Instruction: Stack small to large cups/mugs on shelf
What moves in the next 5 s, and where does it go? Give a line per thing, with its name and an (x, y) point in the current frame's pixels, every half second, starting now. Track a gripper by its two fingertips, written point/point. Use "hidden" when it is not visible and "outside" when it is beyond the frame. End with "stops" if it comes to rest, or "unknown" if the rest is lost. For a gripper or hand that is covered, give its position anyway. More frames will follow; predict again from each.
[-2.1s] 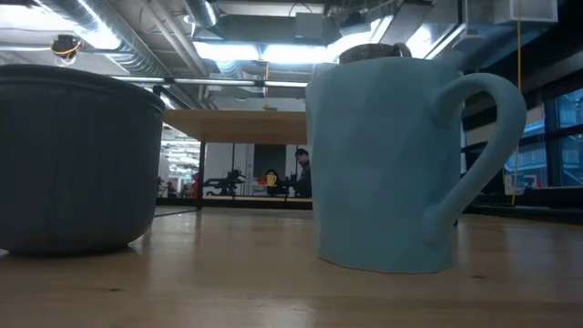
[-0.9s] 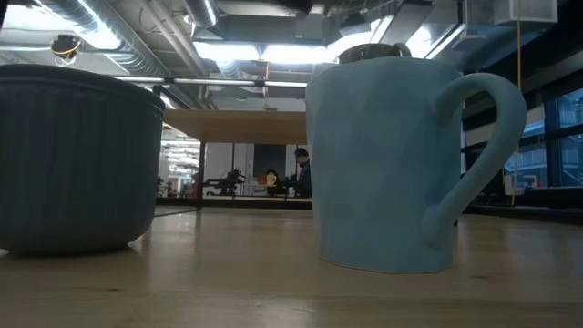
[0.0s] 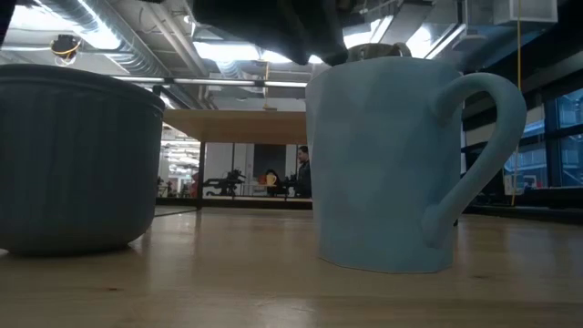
light blue faceted mug: (397, 162) (391, 162) (364, 166) (343, 169) (339, 162) (315, 127) (291, 78) (291, 38) (291, 52) (291, 66) (288, 75)
robot's left gripper: (341, 60)/(312, 57) (333, 93)/(298, 91) (335, 117)/(308, 117) (305, 141)/(302, 141) (296, 140)/(292, 140) (289, 96)/(287, 96) (282, 35)/(279, 34) outside (265, 33)/(263, 33) (267, 57)/(265, 57) (272, 60)/(270, 60)

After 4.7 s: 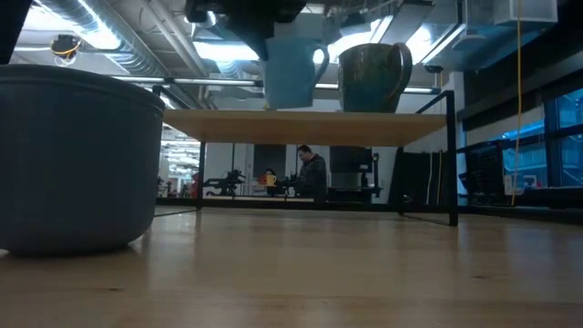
light blue faceted mug: (291, 72) (285, 77) (282, 80) stops
robot's left gripper: (272, 59)/(270, 59) (267, 63)/(265, 63) (263, 65)/(261, 65) (267, 67)/(263, 66) (268, 67)/(263, 66) (279, 22)/(275, 21) (255, 10)/(251, 6) (235, 3)/(235, 2) (229, 37)/(228, 37) (235, 73)/(235, 72) (239, 71)/(239, 71)
robot's right gripper: outside outside outside outside outside outside outside outside outside outside (329, 23)/(329, 23)

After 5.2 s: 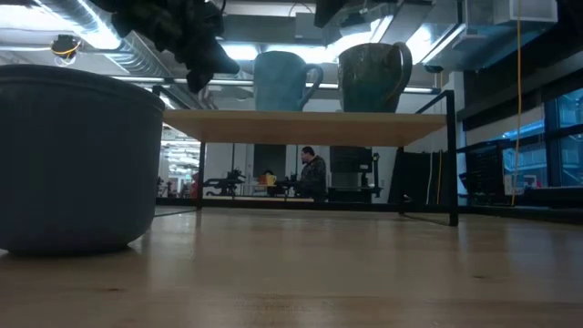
robot's left gripper: (238, 70)/(238, 69) (237, 70)/(237, 69) (237, 70)/(237, 69) (237, 67)/(237, 67) (237, 67)/(237, 67) (237, 67)/(237, 67) (237, 67)/(237, 66) (238, 71)/(238, 71) (237, 76)/(237, 76) (220, 85)/(220, 85) (137, 70)/(137, 70)
robot's right gripper: (319, 29)/(319, 29) (320, 48)/(320, 48) (321, 57)/(321, 57) (318, 62)/(318, 62) (313, 65)/(313, 65) (313, 66)/(313, 66) (312, 62)/(312, 62) (306, 45)/(307, 46) (307, 43)/(307, 43) (296, 25)/(298, 27) outside

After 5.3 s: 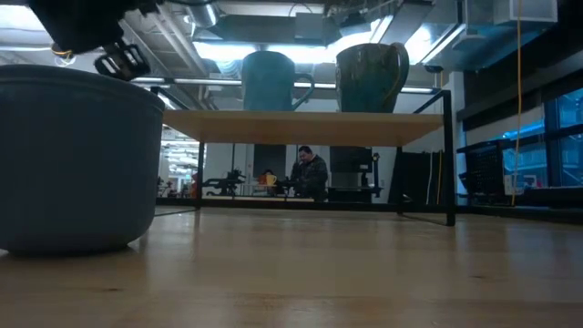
robot's left gripper: (69, 45)/(68, 44) (62, 43)/(56, 37) (195, 4)/outside (207, 57)/(207, 53) (202, 49)/(201, 45) (225, 69)/(225, 66) (244, 84)/(245, 80) stops
robot's right gripper: outside outside outside outside outside (291, 14)/(292, 24) (285, 20)/(286, 29) (283, 27)/(284, 38) (280, 28)/(279, 40) (276, 43)/(274, 55) (280, 57)/(279, 65)

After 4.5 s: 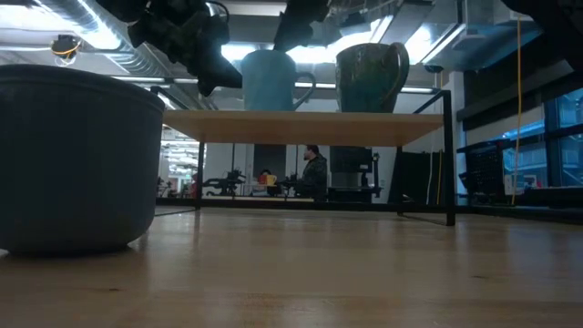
light blue faceted mug: (273, 83) (270, 79) (280, 83) (280, 83) (280, 83) (284, 84) (278, 74) (282, 58) (294, 56) (308, 82) (310, 110)
robot's left gripper: (244, 85)/(244, 81) (246, 83)/(246, 79) (254, 90)/(253, 87) (252, 90)/(252, 87) (252, 91)/(252, 87) (252, 90)/(252, 87) (251, 91)/(251, 88) (245, 101)/(245, 98) (243, 101)/(243, 98) (238, 98)/(236, 94) (227, 45)/(225, 41)
robot's right gripper: (276, 43)/(274, 55) (280, 57)/(279, 65) (277, 59)/(277, 62) (278, 55)/(277, 63) (275, 65)/(275, 72) (275, 68)/(275, 70) (267, 50)/(267, 52) (269, 20)/(269, 23) outside (298, 20)/(299, 26) (292, 81)/(294, 85)

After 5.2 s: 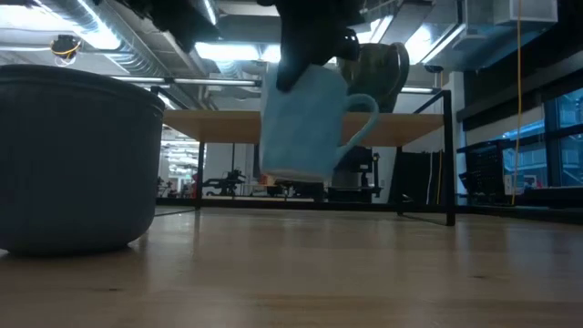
light blue faceted mug: (308, 122) (316, 143) (317, 154) (319, 164) (331, 168) (327, 176) stops
robot's left gripper: (218, 34)/(216, 31) (210, 20)/(208, 16) (200, 1)/outside (200, 3)/outside (201, 4)/outside (201, 4)/outside (201, 6)/(198, 1) (198, 10)/(196, 6) (197, 12)/(195, 7) (193, 18)/(190, 14) (191, 17)/(189, 12)
robot's right gripper: (285, 91)/(288, 94) (286, 108)/(290, 111) (292, 121)/(297, 123) (279, 129)/(286, 132) (288, 135)/(295, 138) (276, 131)/(296, 138) (272, 66)/(295, 76) (327, 91)/(350, 96) (325, 80)/(351, 90) (390, 90)/(407, 92) (412, 117)/(413, 117)

